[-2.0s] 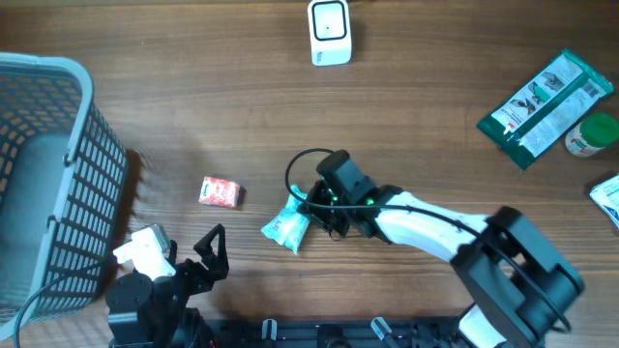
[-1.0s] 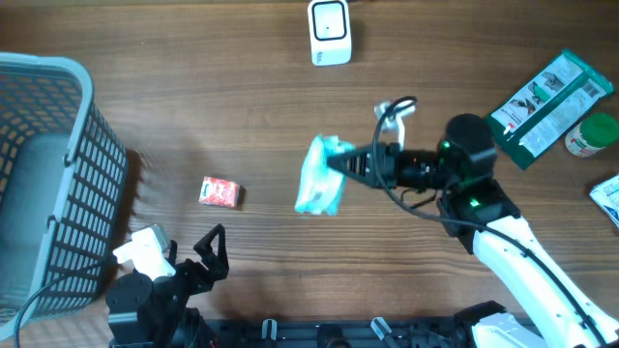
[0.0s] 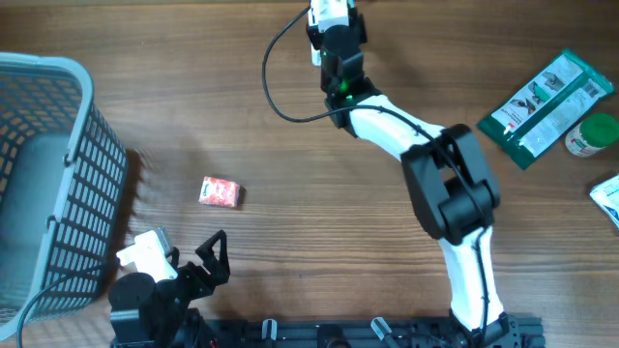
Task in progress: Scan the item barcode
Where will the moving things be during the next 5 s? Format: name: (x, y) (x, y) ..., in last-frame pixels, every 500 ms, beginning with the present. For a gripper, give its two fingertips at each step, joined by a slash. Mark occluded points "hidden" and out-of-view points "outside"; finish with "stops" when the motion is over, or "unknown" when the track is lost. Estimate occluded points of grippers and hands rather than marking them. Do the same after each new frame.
light teal wipes packet: hidden (445, 23) (474, 58) (511, 101) (548, 144) stops
small red tissue pack: (220, 192) (220, 192) (220, 192) (220, 192) (220, 192) (220, 192) (220, 192) (219, 193) (264, 192) (297, 183) (278, 145)
robot's right gripper: outside (388, 4)/(392, 4) (547, 103)/(550, 104) (510, 35)/(542, 64) (292, 8)/outside (240, 151)/(271, 163) (212, 186)/(248, 194) (216, 188)/(244, 195) (275, 199)/(276, 199) (309, 189)/(310, 190) (286, 144)/(286, 145)

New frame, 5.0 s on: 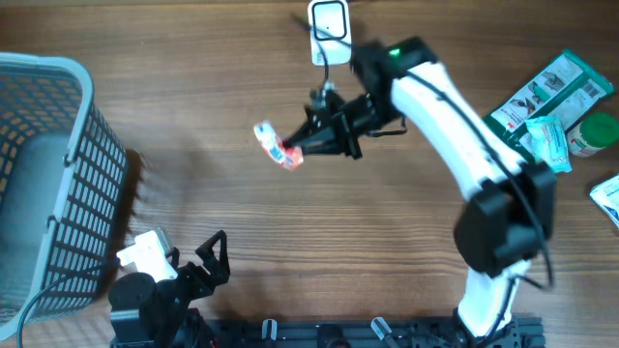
small red tissue pack: (278, 145) hidden hidden hidden hidden (528, 171) (522, 167) stops
robot's right gripper: (286, 144)/(286, 145) outside outside (348, 7)/(350, 7) (534, 118)/(536, 118) (520, 131)/(561, 160) (539, 137)/(596, 160) (518, 192)/(576, 194) (479, 168)/(514, 176) (458, 174)/(506, 179) (457, 174)/(506, 179)

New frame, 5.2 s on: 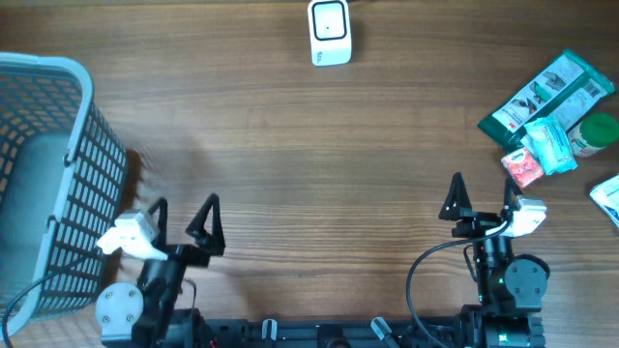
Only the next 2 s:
robot's left gripper: (167, 197)/(213, 195) (180, 182)/(230, 188) (167, 184)/(218, 184) stops

